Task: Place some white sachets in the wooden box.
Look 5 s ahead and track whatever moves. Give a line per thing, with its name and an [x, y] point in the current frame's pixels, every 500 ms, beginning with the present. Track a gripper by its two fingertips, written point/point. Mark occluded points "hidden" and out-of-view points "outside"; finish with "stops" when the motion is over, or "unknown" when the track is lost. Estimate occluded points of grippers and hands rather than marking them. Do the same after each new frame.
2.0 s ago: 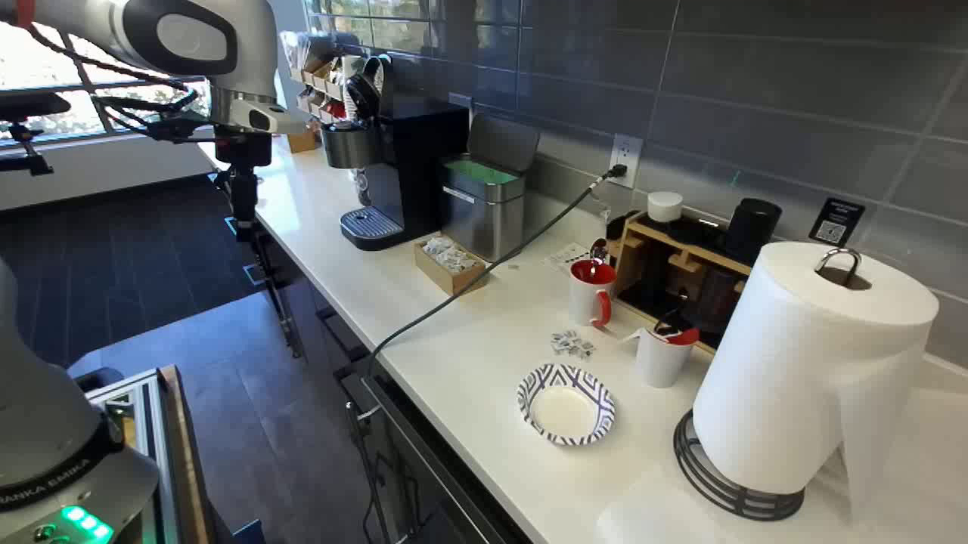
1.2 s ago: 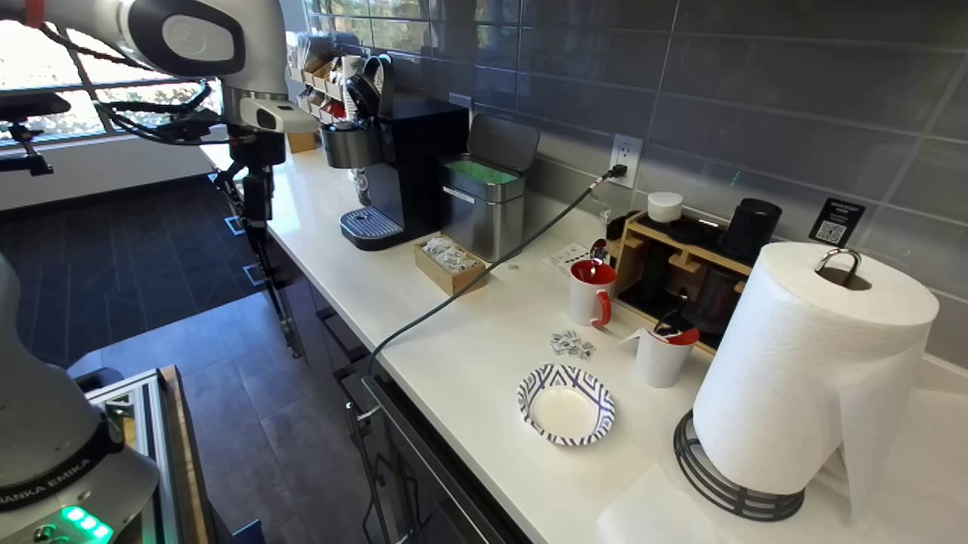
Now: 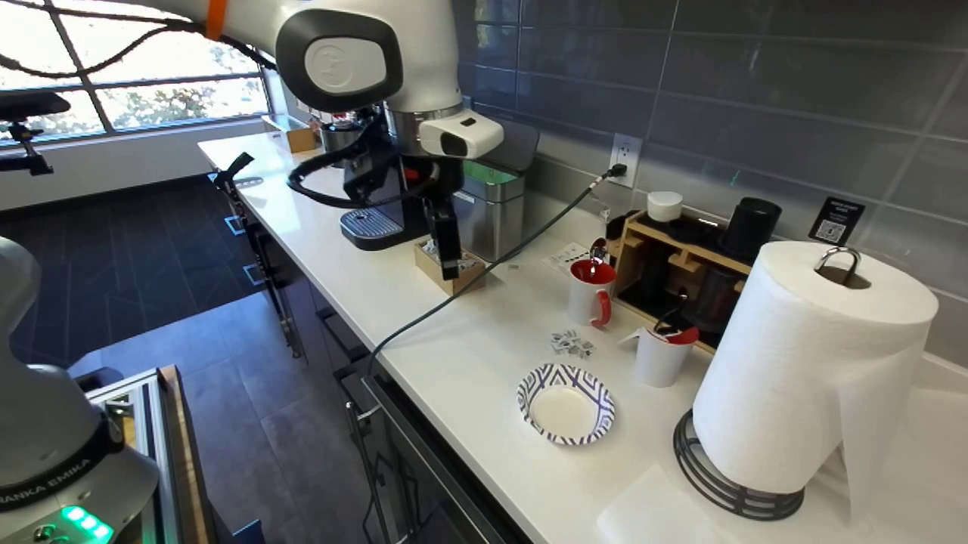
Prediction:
gripper: [453, 278]/[442, 247] [468, 277]/[452, 245] [502, 258]/[479, 230] [526, 277]/[493, 255] [552, 309]/[516, 288] [572, 321]/[534, 301] [578, 328]/[539, 307] [574, 345]/[538, 325] [589, 353]/[554, 332] [587, 360]/[562, 344] [574, 350]/[569, 346]

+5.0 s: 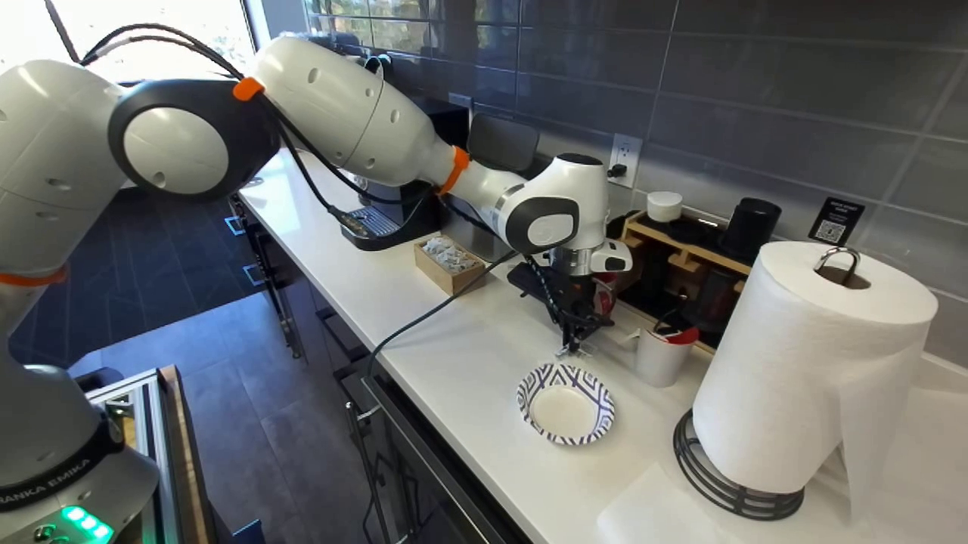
white sachet: [567, 349] [551, 334] [516, 316] [477, 284] [439, 252] [435, 243] [435, 243] [435, 242] [440, 245] [447, 253] [451, 257]
gripper: [574, 350]/[569, 346] [556, 331]/[555, 331] [523, 312]/[522, 311] [476, 283]/[475, 283] [437, 242]/[436, 242] [433, 233]/[433, 232] [437, 234]/[436, 233] [439, 234]/[438, 234] [445, 241]/[444, 241] [450, 249]/[449, 249] [454, 253]/[454, 253]

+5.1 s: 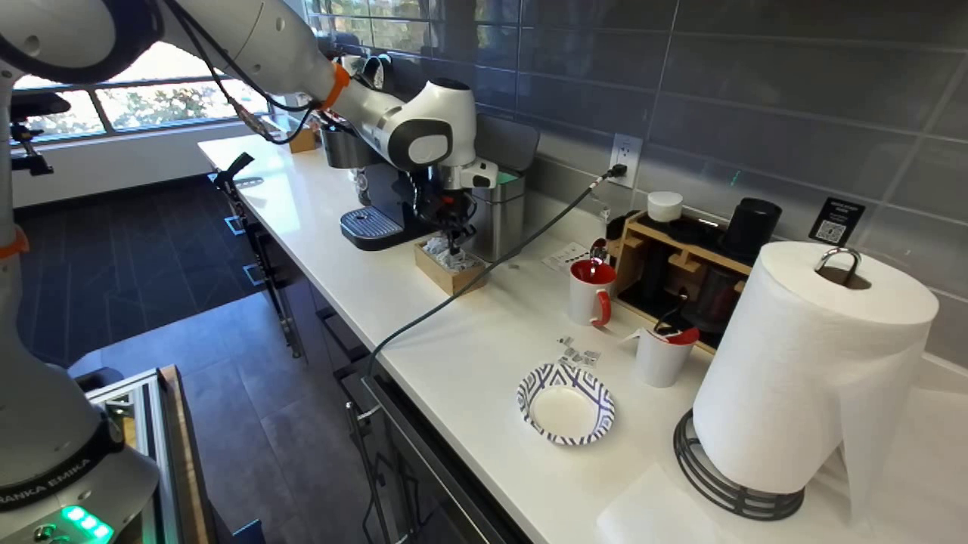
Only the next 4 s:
gripper: [455, 254]/[454, 253] [454, 254]/[454, 254] [454, 254]/[453, 253] [445, 255]/[445, 255] [452, 256]/[452, 256] [462, 256]/[462, 255] [453, 261]/[452, 259] [461, 253]/[448, 242] [479, 238]/[460, 221]

